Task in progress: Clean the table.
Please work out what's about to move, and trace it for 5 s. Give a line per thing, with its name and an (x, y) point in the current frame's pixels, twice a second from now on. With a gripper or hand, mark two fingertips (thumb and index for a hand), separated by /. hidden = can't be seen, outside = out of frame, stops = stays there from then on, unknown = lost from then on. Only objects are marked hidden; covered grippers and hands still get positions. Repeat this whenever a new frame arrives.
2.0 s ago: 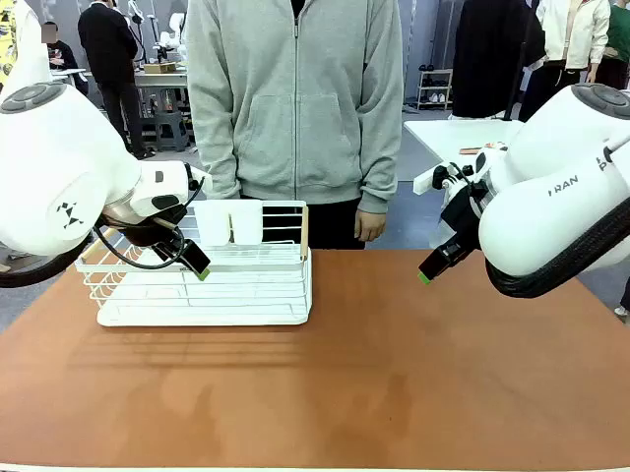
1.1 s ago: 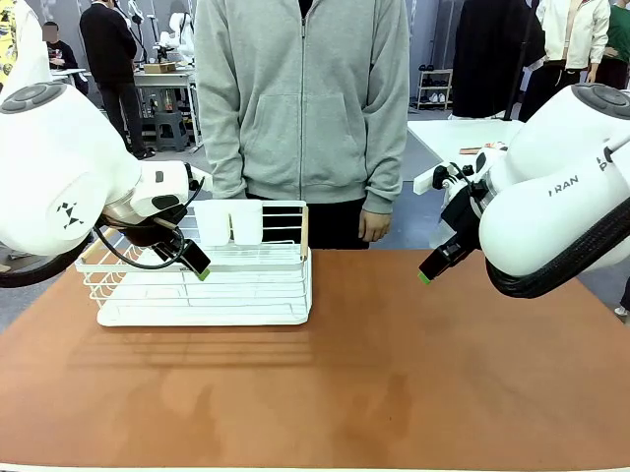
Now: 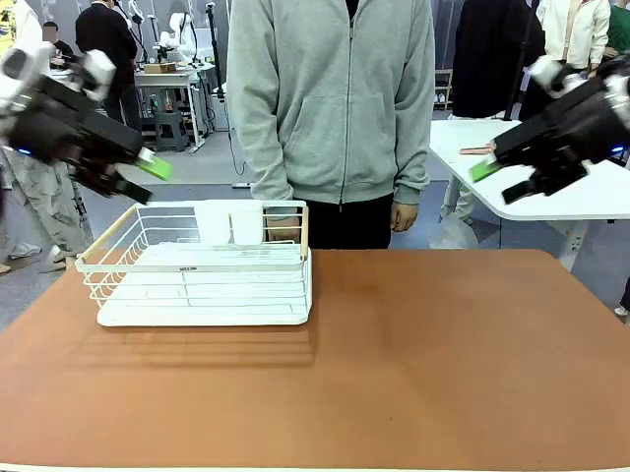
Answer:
pink lint roller: (487, 150) (487, 150) (487, 150) (487, 150) (488, 150) (489, 148) (490, 147) (492, 129) (446, 121) (352, 147) (316, 146)
hand on the left: (297, 230)/(291, 240) (290, 230)/(284, 240) (280, 231)/(274, 241) (263, 233)/(257, 243) (295, 237)/(287, 244) (316, 228)/(309, 237) (338, 220)/(330, 229) (351, 215)/(344, 225) (364, 178)/(359, 189) (354, 118)/(355, 128) (320, 111)/(323, 119)
hand on the right: (393, 226)/(397, 231) (384, 226)/(389, 230) (372, 221)/(377, 225) (361, 204)/(366, 210) (374, 190)/(378, 197) (413, 170)/(414, 178) (452, 150)/(449, 159) (486, 114)/(485, 125) (455, 95)/(456, 110) (359, 125)/(357, 143) (327, 130)/(321, 147)
robot's left gripper: (167, 174)/(151, 197) (8, 148)/(9, 188) outside outside stops
robot's right gripper: (508, 199)/(480, 174) outside outside stops

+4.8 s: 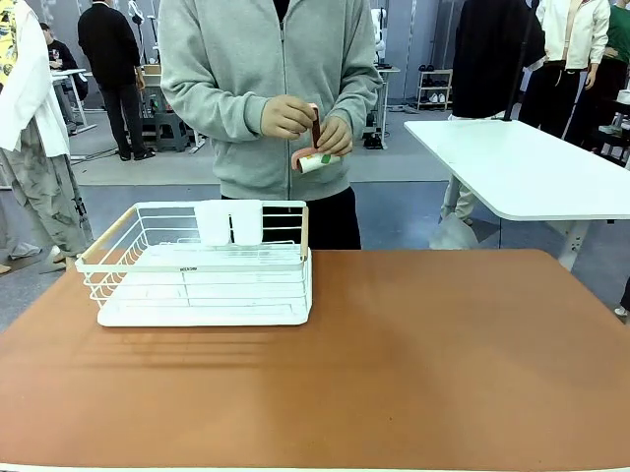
pink lint roller: (315, 147) (318, 145) (407, 153) (495, 159) (540, 162) (525, 162) (516, 162) (512, 164) (510, 167) (511, 172) (512, 173)
hand on the left: (312, 111)/(315, 119) (331, 111)/(336, 119) (283, 181)/(280, 190) (259, 221)/(252, 232) (265, 219)/(258, 231) (263, 220)/(256, 232) (260, 221)/(253, 233) (257, 222)/(249, 233) stops
hand on the right: (323, 133)/(319, 148) (334, 125)/(325, 145) (417, 138)/(410, 157) (501, 147)/(491, 167) (545, 149)/(531, 169) (530, 148)/(516, 168) (521, 149)/(507, 169) (517, 150)/(503, 170) (515, 153)/(502, 173) (515, 157)/(503, 178) (516, 159)/(504, 179)
robot's right gripper: outside outside outside outside outside outside outside (606, 161)/(583, 104) (575, 168)/(554, 113) (555, 179)/(535, 126) (536, 157)/(535, 155)

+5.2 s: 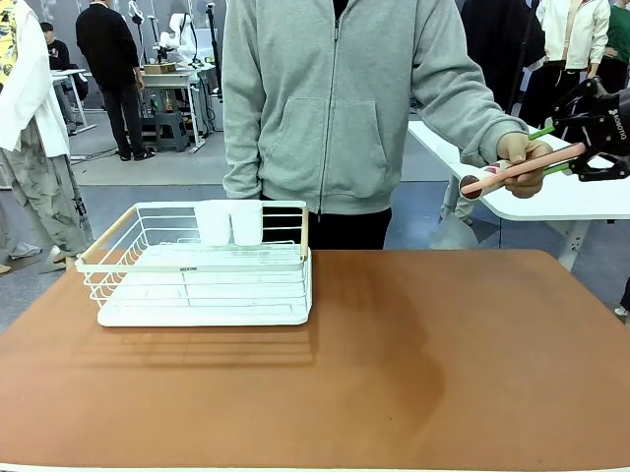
white wire dish rack: (201, 266) (201, 266) (201, 266) (201, 266) (201, 266) (201, 266) (201, 266) (200, 264) (213, 230) (258, 167) (323, 159)
hand on the left: (255, 222)/(247, 234) (254, 222)/(246, 234) (252, 222)/(244, 234) (249, 223)/(241, 235) (243, 224)/(235, 236) (226, 227)/(218, 238) (169, 232)/(160, 244) (124, 238)/(109, 252) (147, 221)/(127, 235) (190, 167)/(170, 184) (241, 154)/(221, 174)
hand on the right: (517, 158)/(505, 179) (517, 155)/(505, 176) (517, 156)/(505, 178) (542, 139)/(525, 189) (396, 232)/(402, 236) (377, 234)/(383, 238) (342, 235)/(348, 244) (313, 243)/(324, 267) (309, 220)/(330, 245) (355, 164)/(377, 187) (404, 157)/(424, 175)
robot's right gripper: (545, 171)/(533, 138) (538, 164)/(534, 153) stops

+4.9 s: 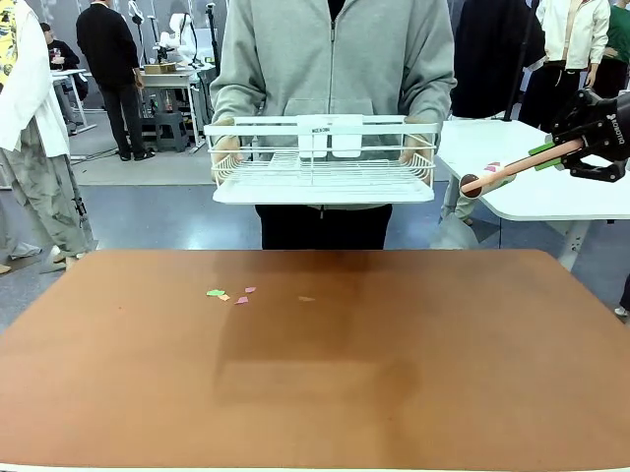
pink lint roller: (512, 170) (512, 170) (512, 170) (485, 165) (447, 193) (407, 228) (407, 228) (342, 264) (304, 274) (286, 281) (284, 282)
white wire dish rack: (323, 159) (326, 155) (312, 150) (287, 138) (291, 135) (301, 134) (314, 135) (320, 135) (318, 135) stops
hand on the left: (239, 155)/(220, 175) (246, 150)/(225, 170) (238, 148)/(219, 164) (224, 142)/(209, 158) (230, 138)/(215, 153) (241, 135)/(225, 149) (250, 136)/(234, 151) (255, 135)/(239, 151) (254, 135)/(238, 151) stops
hand on the right: (404, 157)/(423, 176) (406, 155)/(426, 172) (390, 149)/(408, 164) (358, 134)/(375, 149) (359, 133)/(375, 148) (368, 135)/(384, 150) (380, 134)/(397, 149) (384, 133)/(402, 148) (382, 133)/(400, 148) stops
robot's right gripper: (538, 166)/(533, 154) (538, 166)/(533, 154) (539, 165)/(534, 153) (521, 148)/(513, 138) (443, 204)/(435, 196) (429, 214)/(422, 206) (429, 215)/(421, 207) (366, 249)/(359, 242) (316, 263)/(309, 257) (304, 269)/(297, 263) (304, 269)/(298, 263)

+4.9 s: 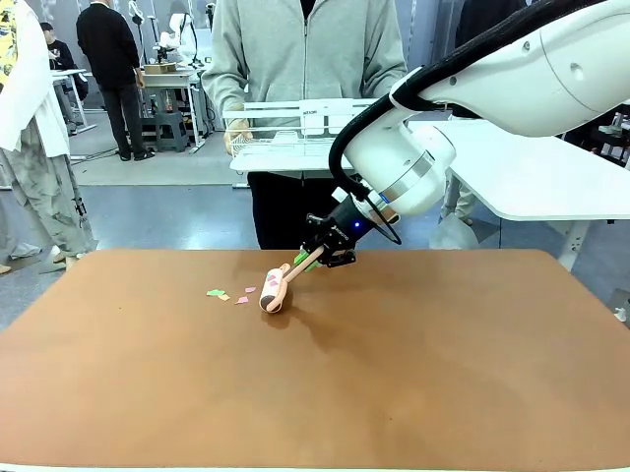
pink lint roller: (285, 282) (283, 283) (225, 284) (191, 284) (180, 282) (237, 263) (331, 240) (438, 225) (483, 239) (509, 252) (507, 254)
white wire dish rack: (314, 135) (312, 136) (311, 135) (310, 134) (310, 134) (311, 134) (314, 135) (319, 137) (326, 140) (335, 143) (338, 145)
green paper scrap: (216, 293) (216, 293) hidden hidden (172, 272) hidden (318, 240) (424, 228) (469, 242) (492, 252) (491, 254)
hand on the left: (249, 135)/(233, 151) (248, 136)/(232, 151) (247, 136)/(232, 151) (247, 135)/(231, 151) (246, 135)/(230, 150) (248, 135)/(232, 151) (251, 136)/(235, 152) (254, 137)/(239, 154) (256, 136)/(243, 154) (261, 137)/(250, 156) (263, 139)/(253, 159)
hand on the right: (379, 133)/(397, 148) (378, 133)/(396, 148) (377, 133)/(394, 148) (376, 132)/(394, 148) (376, 132)/(394, 147) (377, 132)/(395, 148) (380, 133)/(397, 149) (385, 135)/(401, 151) (395, 137)/(411, 155) (406, 138)/(421, 158) (408, 140)/(423, 160)
robot's right gripper: (304, 269)/(298, 263) (304, 270)/(297, 265) (261, 273)/(253, 268) (199, 277)/(192, 271) (198, 274)/(190, 268) (234, 235)/(225, 230) (342, 220)/(331, 218) (458, 196)/(444, 198) (496, 209)/(481, 210) (528, 226)/(514, 225) (527, 229)/(513, 228)

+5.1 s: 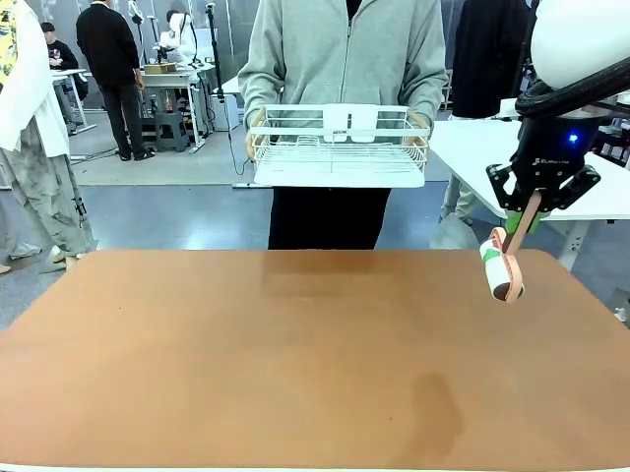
pink lint roller: (507, 255) (507, 255) (507, 255) (507, 255) (507, 255) (507, 255) (507, 255) (507, 255) (507, 255) (504, 255) (492, 256)
white wire dish rack: (339, 146) (327, 165) (306, 223) (309, 256) (312, 274) stops
hand on the left: (264, 140)/(253, 159) (257, 149)/(245, 169) (226, 204)/(213, 222) (220, 231)/(205, 250) (225, 244)/(213, 260) (249, 234)/(244, 244) (256, 232)/(251, 242) (264, 231)/(258, 241) (263, 231)/(257, 241) stops
hand on the right: (408, 141)/(423, 160) (403, 156)/(416, 176) (396, 206)/(406, 227) (408, 231)/(419, 251) (413, 242)/(423, 258) (408, 232)/(416, 241) (400, 233)/(407, 242) (393, 235)/(398, 243) (380, 235)/(384, 243) (369, 235)/(373, 243) (368, 236)/(372, 244)

